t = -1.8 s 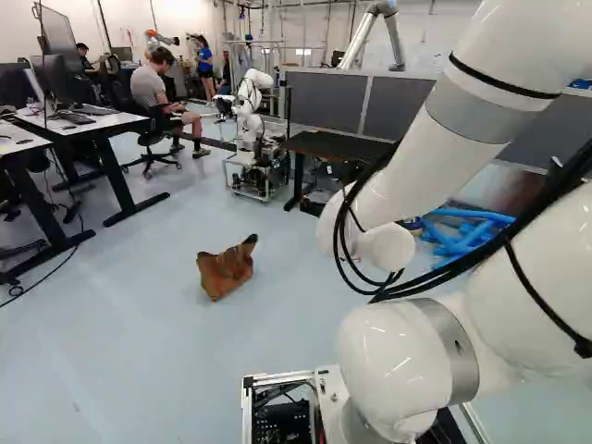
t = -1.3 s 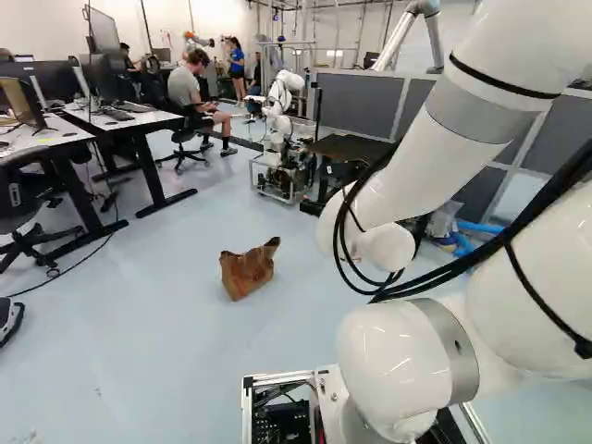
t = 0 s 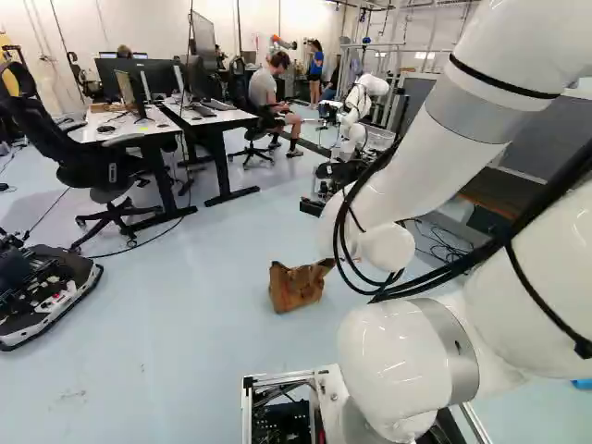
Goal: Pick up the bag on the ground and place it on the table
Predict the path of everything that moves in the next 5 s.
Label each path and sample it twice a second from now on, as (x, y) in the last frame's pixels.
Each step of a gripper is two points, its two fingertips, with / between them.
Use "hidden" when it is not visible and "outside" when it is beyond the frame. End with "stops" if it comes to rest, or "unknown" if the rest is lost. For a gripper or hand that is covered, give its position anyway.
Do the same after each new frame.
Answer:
brown paper bag: (298, 286) (303, 300) (307, 312) (309, 319) stops
robot's right gripper: (306, 199)/(346, 198) (306, 199)/(346, 198) (306, 199)/(346, 198) (305, 198)/(344, 196) (303, 197)/(340, 196) (303, 206)/(338, 206) (305, 218)/(339, 221) (308, 233)/(342, 239) (310, 246)/(343, 255) (309, 253)/(341, 263) (307, 260)/(339, 270)

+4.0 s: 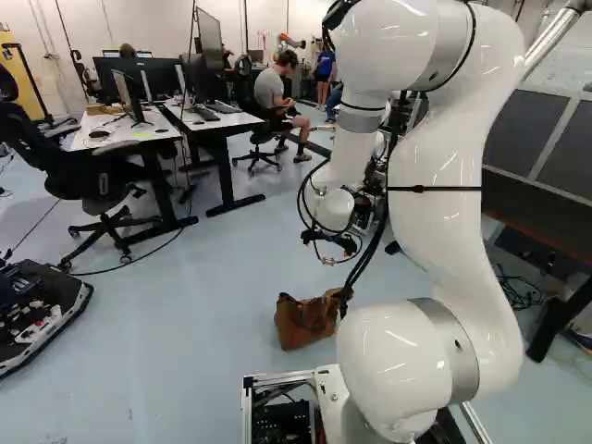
robot's right gripper: (310, 246)/(343, 255) (309, 253)/(341, 263) (307, 260)/(339, 270) (306, 269)/(337, 279) (306, 273)/(334, 290) (308, 277)/(330, 299) (309, 283)/(325, 309) (311, 290)/(320, 318) (310, 295)/(318, 323) (310, 300)/(317, 328) (311, 308)/(316, 326)

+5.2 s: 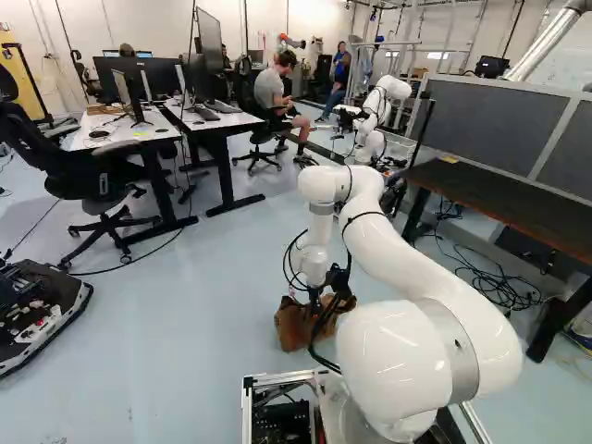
brown paper bag: (309, 322) (308, 327) (309, 325) (309, 318) (310, 312) (310, 305) (310, 299) (310, 293) (310, 290) (311, 286) (311, 281)
robot's right gripper: (312, 313)/(314, 322) (313, 317)/(313, 318) (314, 312)/(314, 313) (314, 307)/(314, 307) (314, 299)/(314, 300) (314, 290)/(315, 291) (315, 282)/(315, 283) (315, 278)/(316, 278) (316, 274)/(317, 275) (318, 271)/(318, 272) (319, 264)/(319, 265)

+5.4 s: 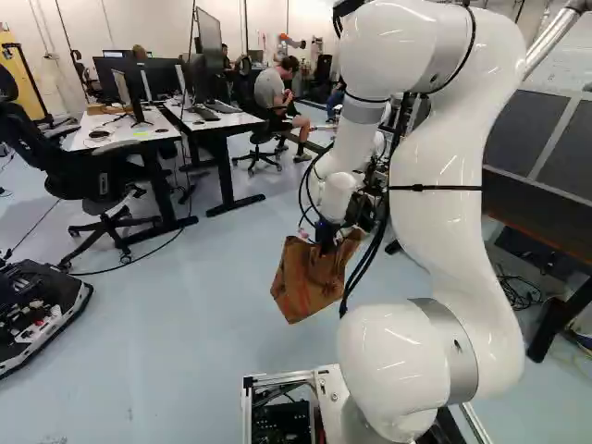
brown paper bag: (312, 276) (310, 270) (309, 264) (308, 254) (308, 246) (308, 236) (310, 226) (313, 216) (315, 211) stops
robot's right gripper: (319, 260)/(319, 260) (318, 255)/(319, 256) (317, 247)/(317, 248) (316, 238)/(317, 239) (316, 230)/(317, 230) (315, 220)/(316, 221) (318, 208)/(319, 209) (320, 200)/(321, 200) (323, 194)/(324, 195) (328, 190)/(328, 191) (328, 190)/(328, 191)

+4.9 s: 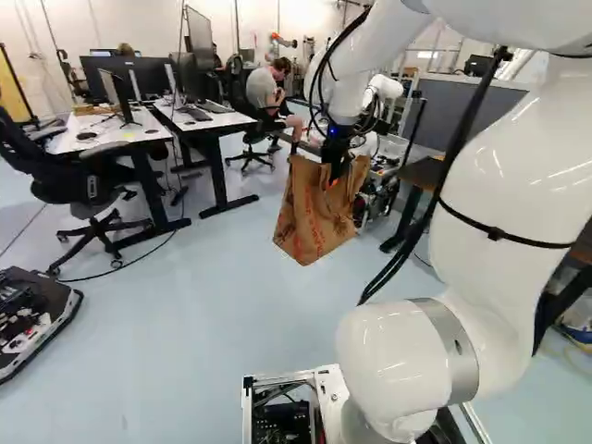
brown paper bag: (317, 208) (319, 209) (319, 209) (318, 209) (318, 209) (319, 209) (319, 208) (318, 208) (317, 205) (318, 198) (320, 189)
robot's right gripper: (328, 190)/(328, 191) (328, 190)/(328, 191) (328, 190)/(328, 191) (328, 190)/(328, 191) (328, 190)/(328, 191) (328, 190)/(328, 191) (328, 190)/(328, 191) (327, 190)/(328, 190) (327, 188)/(328, 189) (328, 179)/(329, 180) (330, 171)/(330, 172)

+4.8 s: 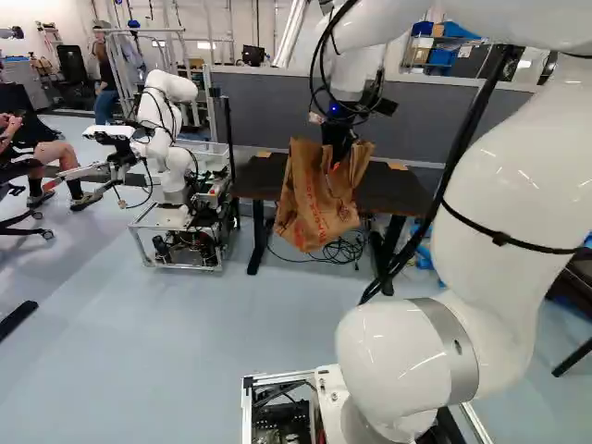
brown paper bag: (319, 193) (321, 183) (322, 180) (321, 180) (320, 180) (321, 181) (320, 181) (319, 181) (320, 182) (320, 186) (319, 190)
robot's right gripper: (329, 175)/(330, 175) (330, 165)/(331, 166) (330, 164)/(332, 164) (330, 164)/(332, 164) (330, 164)/(332, 164) (330, 164)/(332, 164) (330, 163)/(331, 164) (330, 163)/(331, 163) (330, 164)/(331, 165) (329, 168)/(330, 169) (327, 172)/(328, 173)

